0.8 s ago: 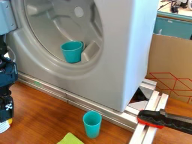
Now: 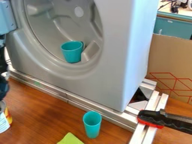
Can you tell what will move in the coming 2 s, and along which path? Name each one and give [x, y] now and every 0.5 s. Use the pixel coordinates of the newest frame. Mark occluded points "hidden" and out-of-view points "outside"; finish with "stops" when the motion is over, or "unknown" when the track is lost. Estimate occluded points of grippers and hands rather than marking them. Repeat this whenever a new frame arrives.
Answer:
tin can with yellow and white label: [2, 117] [2, 117] [5, 113] [18, 103] [30, 94]

